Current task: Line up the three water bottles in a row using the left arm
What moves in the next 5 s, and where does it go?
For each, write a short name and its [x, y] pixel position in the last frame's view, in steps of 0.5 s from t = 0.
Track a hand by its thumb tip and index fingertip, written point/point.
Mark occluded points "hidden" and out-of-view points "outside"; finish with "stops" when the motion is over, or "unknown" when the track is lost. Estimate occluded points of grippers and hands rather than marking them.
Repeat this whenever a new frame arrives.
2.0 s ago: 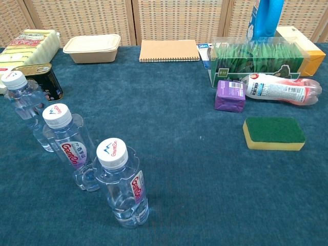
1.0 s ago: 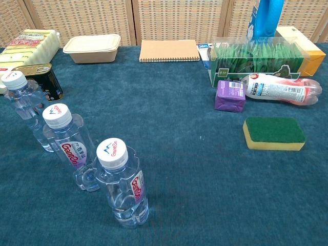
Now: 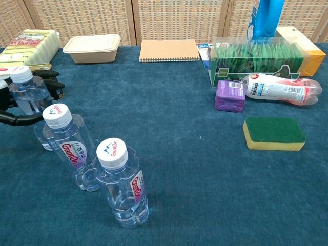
clear water bottle with white cap: [36, 109] [55, 96] [114, 69] [172, 71] [198, 84] [202, 84] [196, 91] stops
left robot hand: [45, 115]/[58, 74] [62, 100]/[70, 74] [123, 75]/[133, 51] [181, 80]/[193, 50] [209, 90]/[219, 59] [211, 91]/[226, 61] [202, 90]/[218, 48] [173, 53]/[191, 5] [18, 74]/[66, 3] [3, 139]/[38, 73] [23, 179]/[77, 102]

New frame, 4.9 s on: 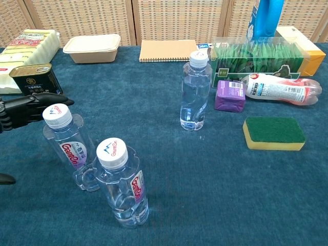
clear water bottle with white cap: [73, 149] [73, 149] [78, 143] [86, 109] [115, 84] [145, 85] [158, 92] [161, 95] [158, 96] stops
left robot hand: [15, 180]/[73, 103] [55, 171]/[92, 102] [69, 158]/[94, 116] [82, 122]/[100, 92] [113, 95]/[122, 65] [144, 93]/[147, 63] [157, 100]/[161, 71] [158, 105]/[163, 72] [142, 104]/[151, 55] [66, 120]/[91, 60] [32, 188]/[87, 104]

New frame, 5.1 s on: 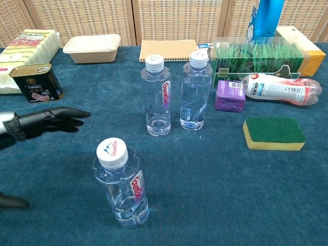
clear water bottle with white cap: [122, 184] [122, 184] [121, 183] [118, 180] [84, 142] [59, 106] [85, 99] [104, 99] [113, 99] stops
left robot hand: [28, 204]/[90, 114] [69, 233]/[127, 135] [101, 224]/[145, 141] [124, 202]/[154, 157] [95, 156]/[119, 121] [70, 114]/[86, 86] [96, 105]/[108, 81] [116, 105]/[125, 81] [125, 105]/[134, 79] [125, 108]/[133, 70] [122, 112]/[125, 60]

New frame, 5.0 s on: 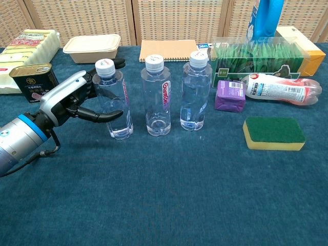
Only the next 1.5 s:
left robot hand: [122, 112]/[125, 60] [106, 110]/[108, 47] outside outside

